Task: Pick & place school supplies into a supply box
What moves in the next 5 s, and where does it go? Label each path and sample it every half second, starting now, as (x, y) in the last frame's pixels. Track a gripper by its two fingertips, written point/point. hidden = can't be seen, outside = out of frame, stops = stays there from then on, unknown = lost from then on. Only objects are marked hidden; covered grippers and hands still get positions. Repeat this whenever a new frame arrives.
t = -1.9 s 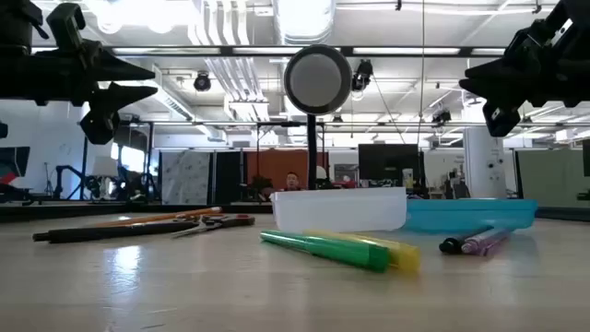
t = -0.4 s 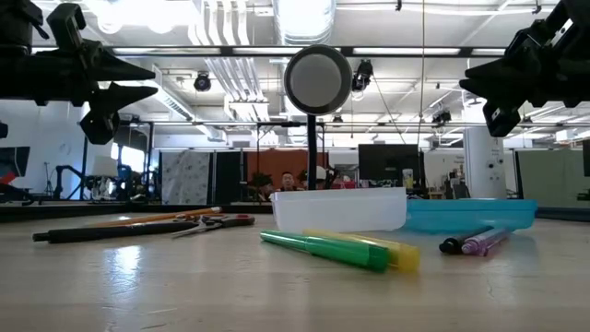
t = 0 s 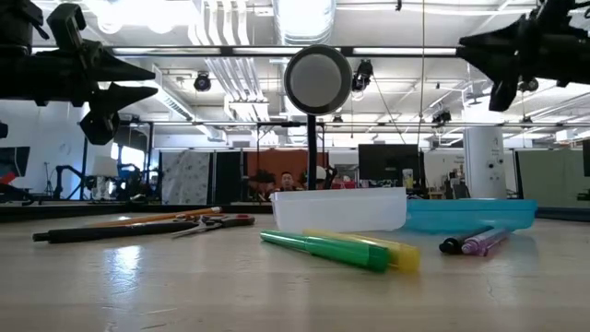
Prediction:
purple pen: (487, 241) (487, 241) (487, 241) (487, 241) (487, 241) (487, 241) (487, 241) (500, 240) (508, 239) (525, 212) (497, 185)
black marker: (466, 240) (466, 240) (466, 240) (466, 240) (466, 240) (466, 240) (466, 240) (458, 238) (453, 237) stops
robot's right gripper: (456, 46)/(454, 53) (435, 89)/(434, 97) (410, 49)/(410, 56) (369, 117)/(374, 122) (499, 99)/(477, 108) (571, 164)/(522, 168) (557, 216)/(506, 210) (532, 243)/(487, 234) (564, 255)/(529, 250) (585, 255)/(581, 254) (515, 109)/(515, 111)

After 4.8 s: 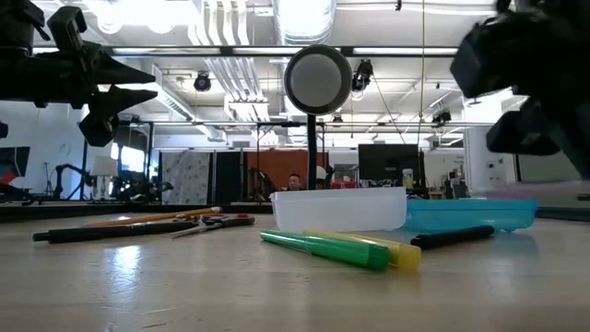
purple pen: (538, 191) (435, 177) (332, 163) hidden hidden hidden hidden hidden hidden hidden hidden
robot's left gripper: (155, 100)/(154, 89) (155, 100)/(154, 89) (155, 100)/(154, 89) (155, 100)/(154, 89) (155, 100)/(154, 89) (155, 98)/(154, 87) (156, 100)/(157, 89) (157, 91)/(158, 80) (149, 152)/(157, 142) (169, 183)/(178, 179) (172, 209)/(181, 207)
robot's right gripper: outside (380, 95)/(381, 97) (324, 156)/(331, 164) (344, 85)/(348, 109) (492, 142)/(449, 152) (480, 148)/(440, 157) (481, 145)/(446, 156) (517, 165)/(479, 170) (579, 176)/(530, 180) outside/(586, 179) outside

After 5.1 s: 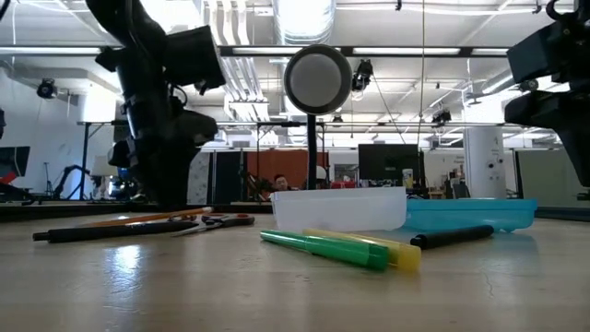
scissors with dark handles: (218, 223) (218, 223) (218, 223) (218, 223) (218, 224) (218, 224) (221, 223) (229, 222) (234, 221) stops
orange pencil: (144, 219) (134, 219) stops
robot's left gripper: (175, 208)/(184, 206) (207, 180)/(219, 175) (233, 206)/(246, 203) (229, 203)/(242, 200) (224, 204)/(238, 202) (225, 206)/(244, 203) (219, 231)/(239, 229) (237, 224)/(245, 223) (243, 196)/(243, 196) (246, 188)/(246, 188) (225, 205)/(236, 206)
robot's right gripper: outside outside outside outside outside outside outside outside (587, 202)/(554, 196) (580, 201)/(551, 196) (578, 201)/(551, 196)

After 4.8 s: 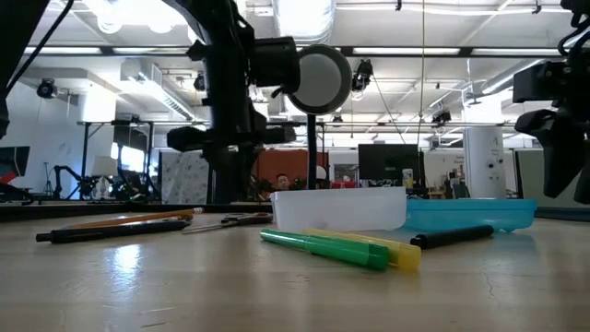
scissors with dark handles: (234, 221) (234, 221) (234, 221) (230, 190) (245, 172) (287, 174) (330, 176) hidden hidden hidden hidden
yellow highlighter: (366, 249) (366, 249) (366, 249) (366, 249) (366, 249) (366, 249) (366, 249) (376, 250) (381, 251) stops
blue plastic lid: (467, 215) (469, 215) (470, 215) (470, 215) (470, 215) (470, 215) (470, 215) (476, 215) stops
robot's left gripper: (237, 197)/(243, 197) (226, 213)/(237, 214) (229, 231)/(231, 231) (221, 213)/(222, 213) (250, 148)/(251, 147) (303, 163)/(304, 163) (318, 181)/(319, 181) (311, 204)/(317, 203) (258, 161)/(264, 160) (163, 170)/(169, 171) (136, 183)/(141, 184)
robot's right gripper: (579, 201)/(551, 196) (577, 200)/(550, 195) (576, 200)/(550, 195) (562, 196)/(539, 191) (537, 189)/(527, 186) (531, 186)/(523, 184) (531, 186)/(523, 184) (531, 187)/(523, 184) (534, 190)/(524, 187) (535, 193)/(525, 189) (542, 196)/(531, 192)

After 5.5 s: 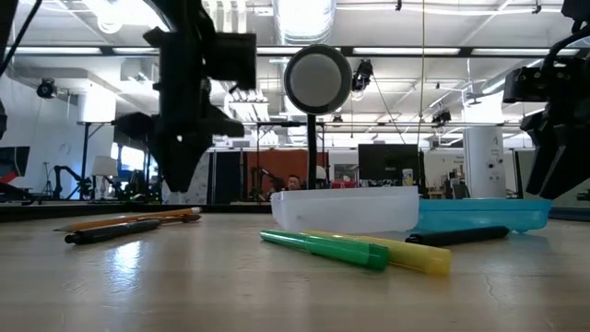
orange pencil: (128, 219) (128, 219) (127, 219) (125, 219) (120, 210) (177, 177) (247, 158) (305, 161) hidden hidden hidden
brown pen: (166, 219) (166, 219) (166, 219) (167, 219) (169, 217) (216, 215) stops
robot's left gripper: (179, 191)/(185, 191) (184, 200)/(197, 203) (184, 216)/(196, 219) (186, 216)/(195, 219) (190, 209)/(191, 210) (232, 175)/(233, 175) (284, 163)/(285, 163) (326, 162)/(326, 161) (343, 183)/(343, 182) (337, 203)/(343, 201) (300, 163)/(308, 160)

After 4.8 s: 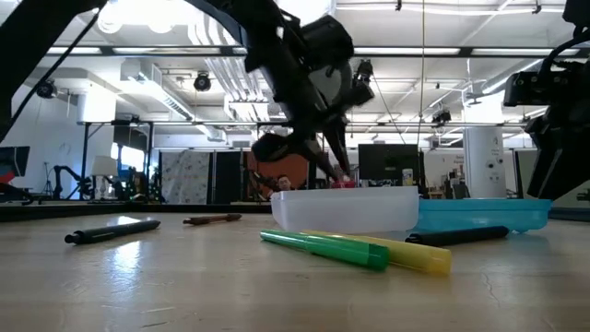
brown pen: (213, 219) (213, 219) (213, 219) (214, 219) (248, 161) (280, 148) (311, 165) (343, 182) (357, 189) (358, 190) hidden
robot's left gripper: (338, 177)/(346, 173) (229, 191)/(236, 191) (206, 218)/(217, 221) (215, 224)/(217, 224) (244, 166)/(244, 166) (285, 149)/(286, 149) (317, 133)/(317, 133) (324, 200)/(324, 200) (325, 171)/(325, 171) (361, 186)/(361, 186) (341, 191)/(341, 191)
robot's right gripper: (541, 199)/(531, 194) (541, 201)/(531, 196) (538, 200)/(529, 195) (538, 200)/(529, 195) (525, 194)/(524, 192) (514, 195)/(517, 193) (517, 196)/(516, 192) (513, 198)/(511, 192) (510, 196)/(509, 191) (519, 200)/(517, 192) (521, 202)/(518, 194)

